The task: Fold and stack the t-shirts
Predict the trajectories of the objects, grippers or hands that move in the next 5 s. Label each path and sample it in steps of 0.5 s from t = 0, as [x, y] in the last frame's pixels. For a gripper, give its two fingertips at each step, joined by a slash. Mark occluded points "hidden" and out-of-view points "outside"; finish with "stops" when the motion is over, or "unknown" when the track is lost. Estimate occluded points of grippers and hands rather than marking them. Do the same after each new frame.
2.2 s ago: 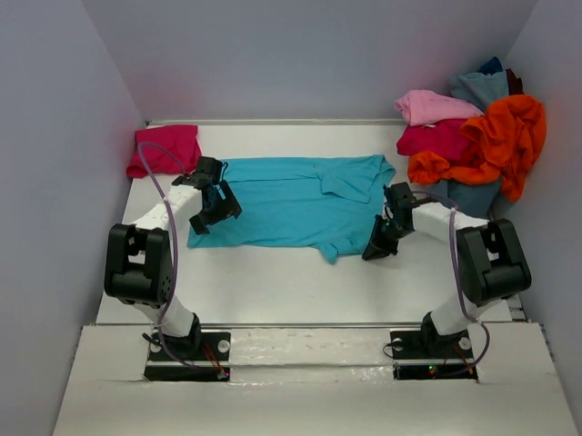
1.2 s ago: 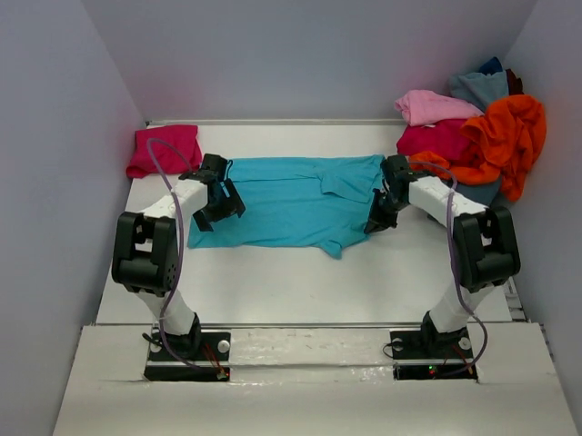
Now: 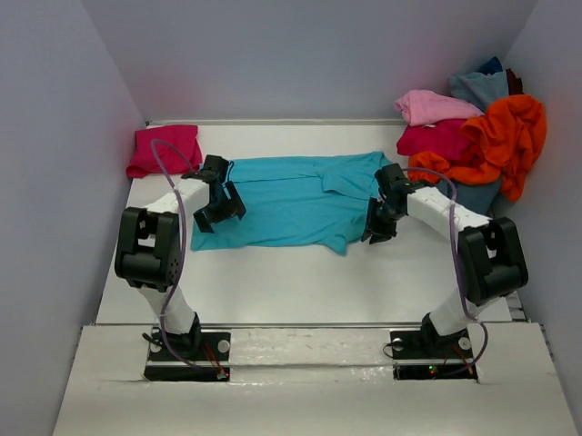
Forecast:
robot's left gripper: [214, 230]/[239, 218] [214, 230]/[239, 218] [215, 227]/[240, 216] [214, 227]/[240, 217] [214, 227]/[240, 217] [214, 227]/[240, 217] [213, 229]/[238, 219] [200, 236]/[226, 223] [186, 256]/[210, 239] [189, 248]/[204, 237] [189, 256]/[202, 245]
robot's right gripper: [362, 240]/[368, 242] [346, 249]/[351, 249] [356, 238]/[361, 239] [358, 235]/[362, 235] [360, 234]/[360, 234] [374, 233]/[374, 233] [379, 241]/[379, 241] [377, 242]/[377, 242] stops

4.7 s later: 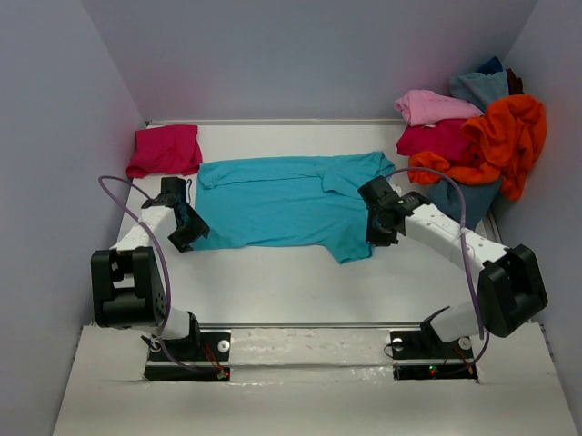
teal t-shirt: [293, 203] [293, 203] [293, 203] [293, 203] [293, 201] [292, 198] [292, 194] [293, 187] stops
robot's left gripper: [191, 248]/[204, 237] [188, 256]/[199, 246] [191, 253]/[196, 249] [193, 247]/[193, 247] [184, 238]/[184, 238] [179, 225]/[179, 225] [181, 208]/[181, 208] [184, 182]/[184, 182] [217, 162]/[217, 162] [209, 182]/[209, 182] [198, 182]/[198, 182]
robot's right gripper: [375, 243]/[375, 243] [374, 245]/[374, 245] [374, 245]/[374, 245] [374, 245]/[374, 245] [375, 236]/[375, 236] [376, 218]/[376, 218] [372, 194]/[372, 194] [387, 167]/[387, 167] [379, 154]/[379, 154] [380, 162]/[380, 162] [379, 167]/[379, 167]

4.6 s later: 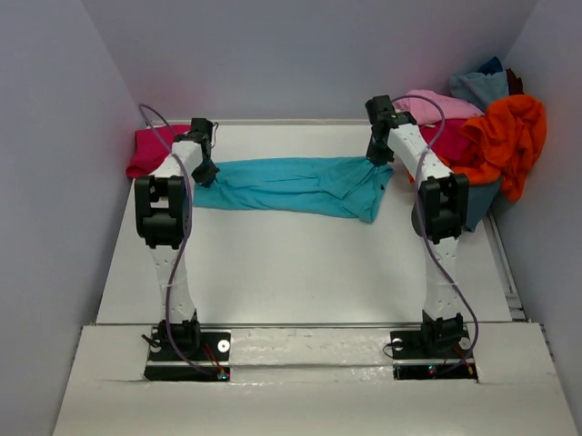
teal t-shirt: [296, 185] [296, 185] [296, 185] [296, 186] [296, 186] [294, 195] [296, 204] [299, 211] [299, 213] [299, 208] [299, 205]
robot's left gripper: [206, 185]/[206, 185] [197, 180]/[197, 180] [197, 185]/[197, 185] [192, 182]/[192, 182] [190, 200]/[190, 200] [191, 217]/[191, 217] [190, 236]/[190, 236] [188, 238]/[188, 238] [186, 238]/[186, 238] [189, 202]/[189, 202] [195, 196]/[195, 196]
robot's right gripper: [380, 164]/[380, 164] [379, 167]/[379, 167] [383, 165]/[383, 165] [394, 160]/[394, 160] [399, 174]/[399, 174] [395, 205]/[395, 205] [402, 222]/[402, 222] [412, 235]/[412, 235] [414, 232]/[414, 232] [395, 193]/[395, 193] [390, 167]/[390, 167]

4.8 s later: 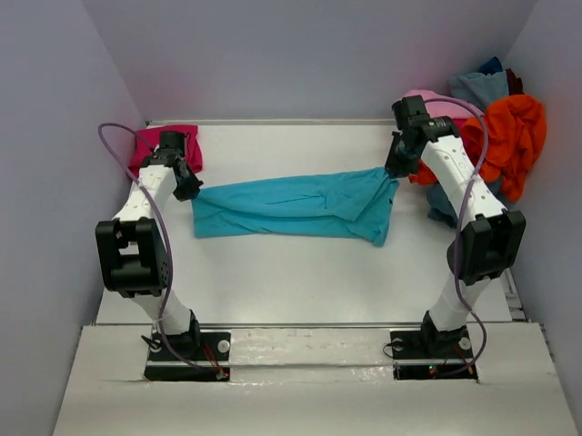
robot's left gripper: [193, 196]/[193, 196] [197, 195]/[197, 195] [188, 202]/[207, 191] [207, 202]/[228, 193] [208, 204]/[228, 197] [210, 204]/[230, 197] [212, 204]/[232, 198] stops
robot's right gripper: [394, 176]/[394, 176] [386, 165]/[386, 165] [385, 166]/[385, 166] [380, 173]/[380, 173] [374, 162]/[375, 162] [366, 172]/[386, 177] [356, 201]/[366, 203] [349, 201]/[359, 204] [352, 207]/[354, 207] [351, 204]/[353, 204] [346, 206]/[356, 209]

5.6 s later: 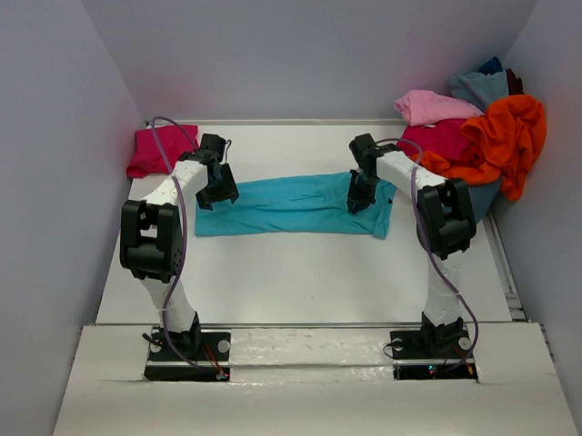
robot's left gripper: [212, 208]/[232, 202] [212, 208]/[232, 202] [213, 208]/[232, 202] [214, 208]/[233, 202] [217, 211]/[237, 206] [243, 205]/[263, 204] [256, 206]/[275, 205] [255, 208]/[274, 208] [254, 210]/[272, 210] [253, 211]/[272, 211] [246, 211]/[265, 210]
robot's right gripper: [349, 211]/[353, 212] [350, 204]/[350, 204] [345, 187]/[345, 187] [338, 178]/[341, 179] [333, 190]/[354, 194] [353, 200]/[375, 206] [361, 222]/[379, 227] [372, 230]/[382, 233] [379, 233]/[380, 233] [383, 237]/[383, 237] [390, 239]/[390, 239]

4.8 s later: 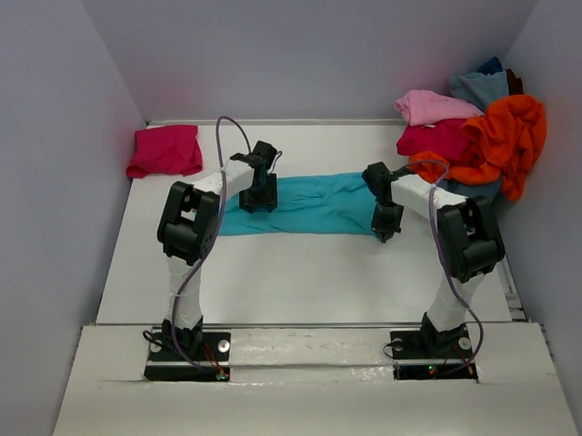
teal t-shirt: [298, 204] [295, 206] [293, 205] [288, 201] [288, 202] [288, 203] [287, 203] [286, 203] [285, 201] stops
robot's left gripper: [251, 211]/[269, 210] [242, 211]/[261, 209] [239, 211]/[258, 209] [237, 211]/[256, 208] stops
robot's right gripper: [386, 240]/[386, 240] [394, 239]/[394, 239] [398, 229]/[398, 229] [394, 200]/[394, 200] [383, 220]/[403, 225] [378, 226]/[394, 232] [379, 231]/[383, 232] [380, 233]/[380, 233] [385, 227]/[385, 227] [391, 220]/[391, 220] [398, 197]/[398, 197]

